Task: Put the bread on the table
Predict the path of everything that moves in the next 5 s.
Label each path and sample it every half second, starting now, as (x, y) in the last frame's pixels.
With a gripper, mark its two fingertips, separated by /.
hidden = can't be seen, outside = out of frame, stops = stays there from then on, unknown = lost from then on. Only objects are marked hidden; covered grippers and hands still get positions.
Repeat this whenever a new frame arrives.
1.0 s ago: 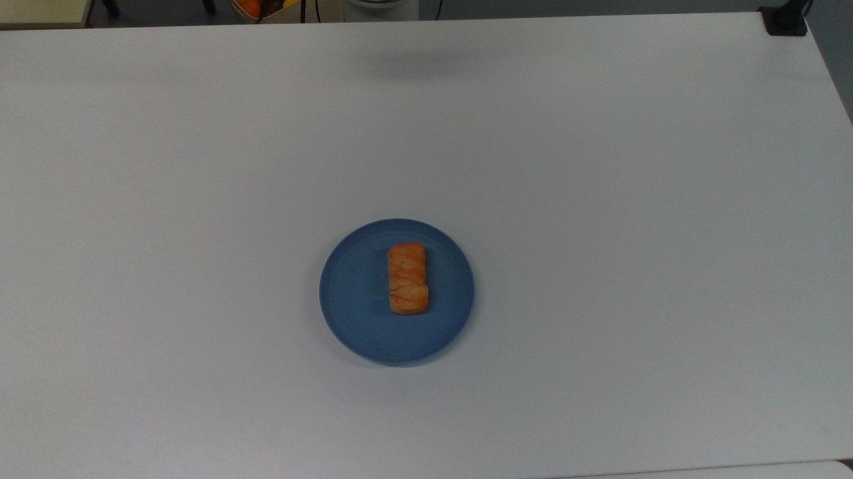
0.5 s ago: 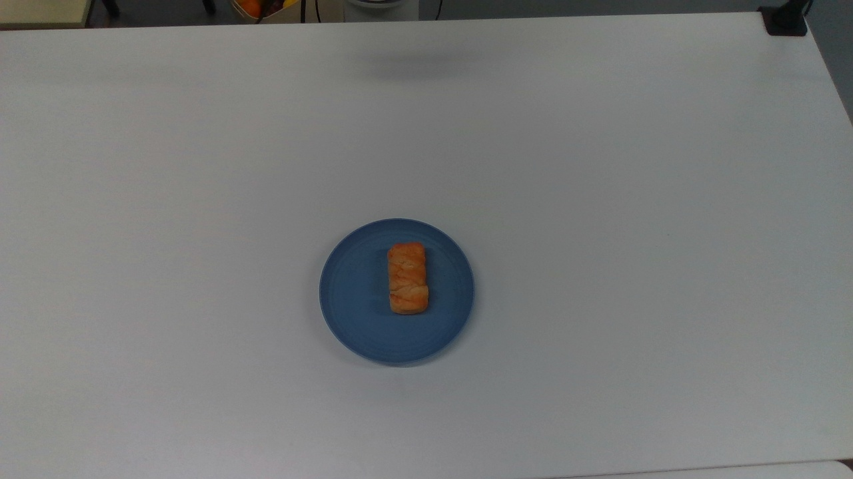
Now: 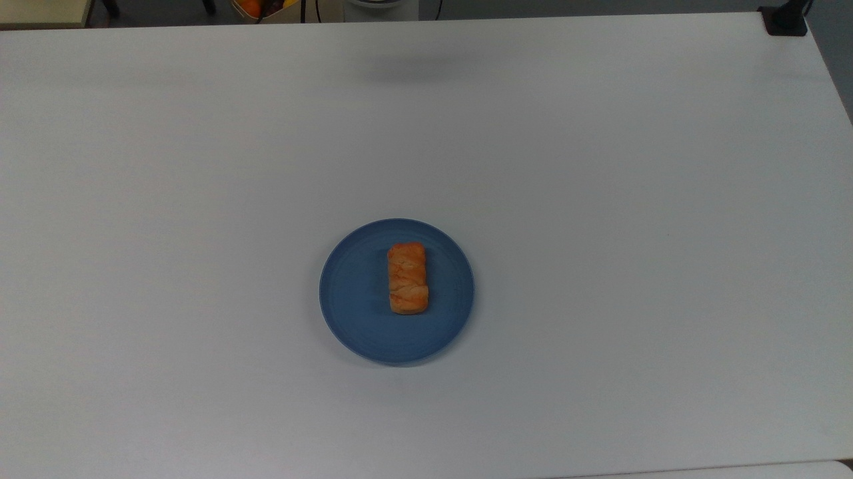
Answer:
golden-brown bread: (408, 278) (408, 278) (408, 278) (408, 278) (408, 278) (408, 278) (408, 279) (409, 282) (401, 273) (361, 223) (265, 182)
gripper: outside (274, 31)/(350, 35) (320, 123)/(394, 124) (357, 209)/(425, 212) (376, 249)/(439, 252) (379, 271)/(439, 273) (381, 280)/(435, 282) (401, 286)/(414, 287) (398, 280)/(408, 281) (358, 218)/(368, 219) (266, 186)/(277, 187)

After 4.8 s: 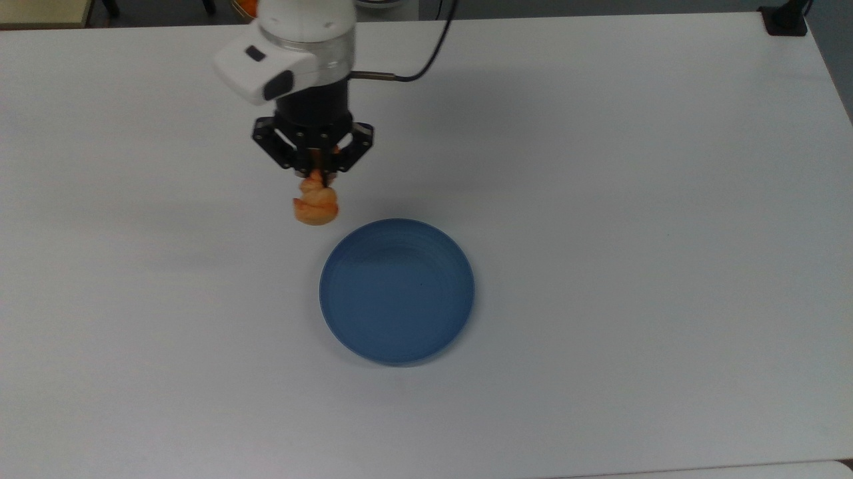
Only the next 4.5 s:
golden-brown bread: (317, 185) (175, 184) (126, 249) (163, 287) (184, 310) (175, 307) stops
gripper: (311, 190)/(322, 190) (168, 184)/(179, 185) (122, 252)/(132, 254) (163, 305)/(173, 305) (171, 312)/(206, 314) (158, 307)/(217, 310) (150, 307)/(211, 311) (133, 279)/(203, 283) (224, 183)/(299, 182) (306, 49)/(380, 46)

